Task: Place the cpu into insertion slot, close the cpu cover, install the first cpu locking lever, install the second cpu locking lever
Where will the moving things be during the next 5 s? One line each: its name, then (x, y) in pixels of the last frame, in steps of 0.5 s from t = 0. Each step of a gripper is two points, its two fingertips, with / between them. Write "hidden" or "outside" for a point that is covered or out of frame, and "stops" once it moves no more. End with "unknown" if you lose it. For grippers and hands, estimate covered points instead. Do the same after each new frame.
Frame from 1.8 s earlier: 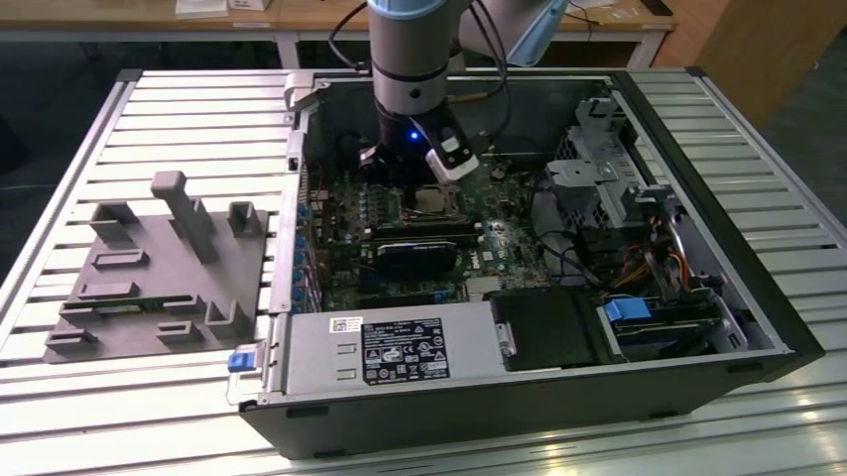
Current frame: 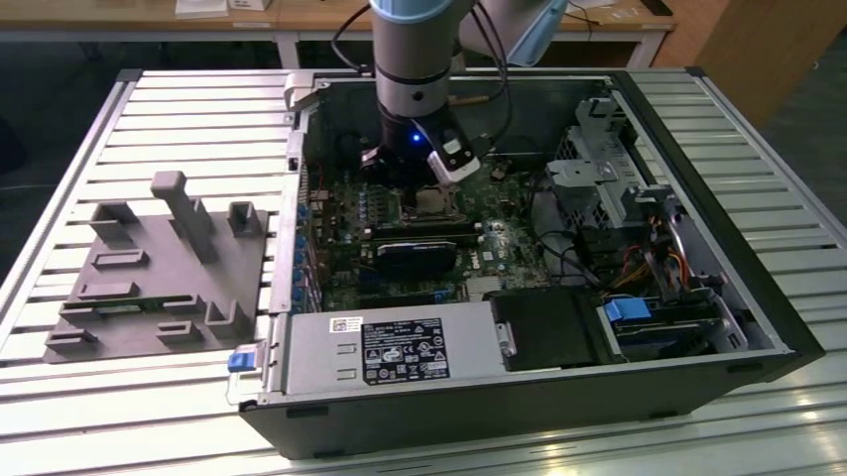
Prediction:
gripper: (412, 207)/(412, 207) (414, 206)/(414, 206) (414, 205)/(414, 205) (415, 202)/(415, 202) (418, 200)/(418, 200) (427, 200)/(427, 200) (432, 196)/(432, 196) (433, 189)/(433, 189) stops

